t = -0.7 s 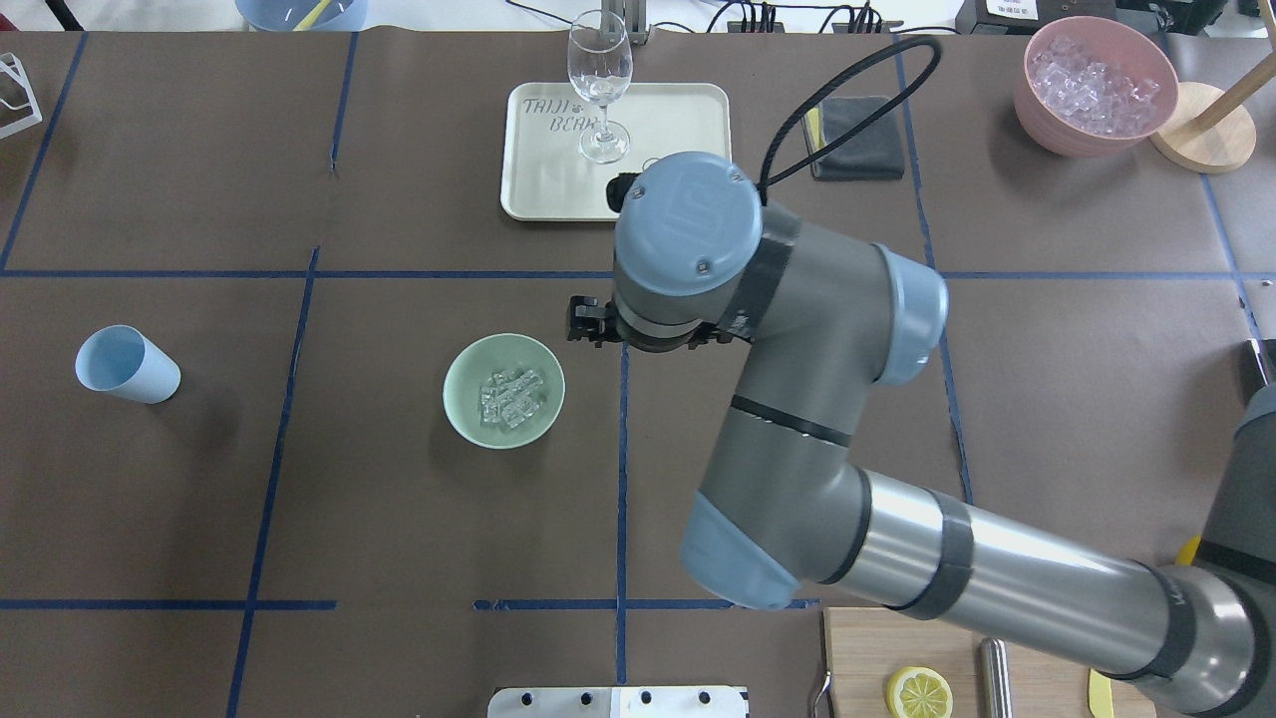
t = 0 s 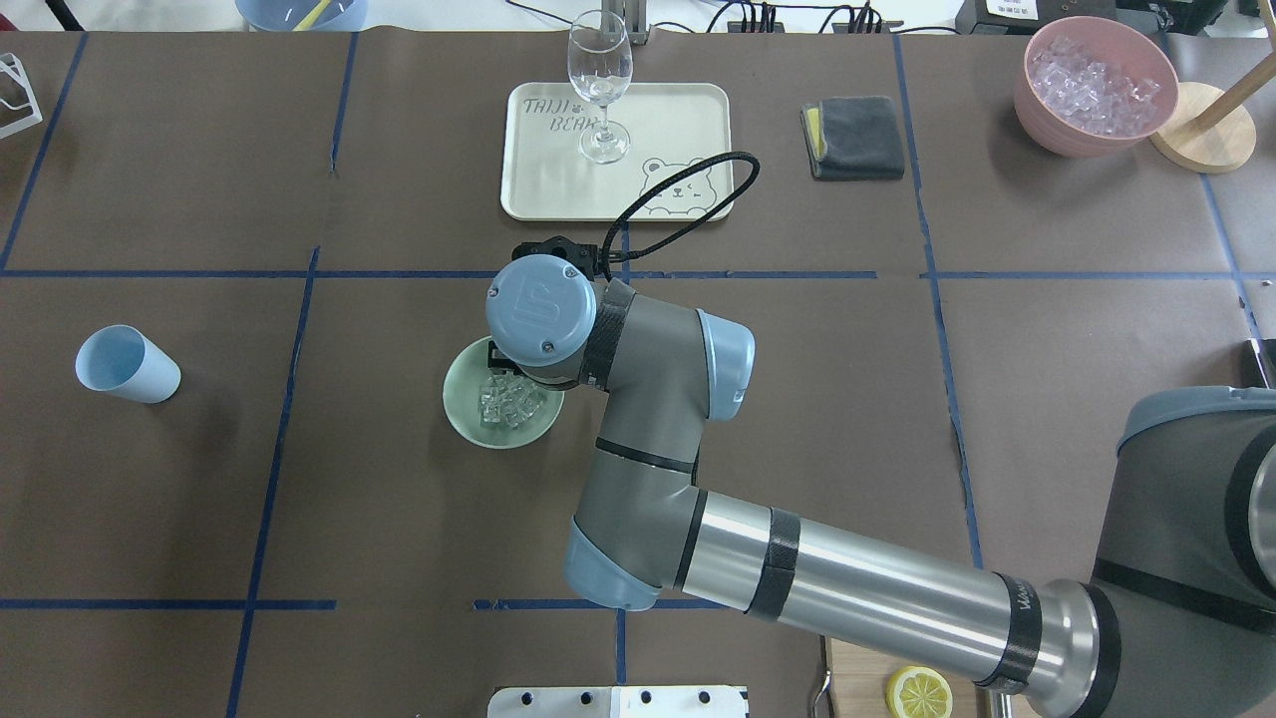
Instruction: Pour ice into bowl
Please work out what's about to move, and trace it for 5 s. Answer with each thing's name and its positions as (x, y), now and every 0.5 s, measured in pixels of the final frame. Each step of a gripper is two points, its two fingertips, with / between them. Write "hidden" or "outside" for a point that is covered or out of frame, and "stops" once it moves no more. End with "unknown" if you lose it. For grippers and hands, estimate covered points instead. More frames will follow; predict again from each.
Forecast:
green bowl with ice: (502, 391) (539, 361) (576, 332) (613, 302) (780, 308) (952, 315) (1055, 338) (1070, 357) stops
robot's right gripper: (530, 369)/(600, 371) (548, 376)/(567, 376) (559, 369)/(562, 369) (672, 303)/(676, 303) (886, 252)/(889, 251) (1051, 286)/(1054, 285) (1096, 326)/(1098, 326) (1098, 343)/(1112, 339) (1130, 281)/(1195, 269) outside outside

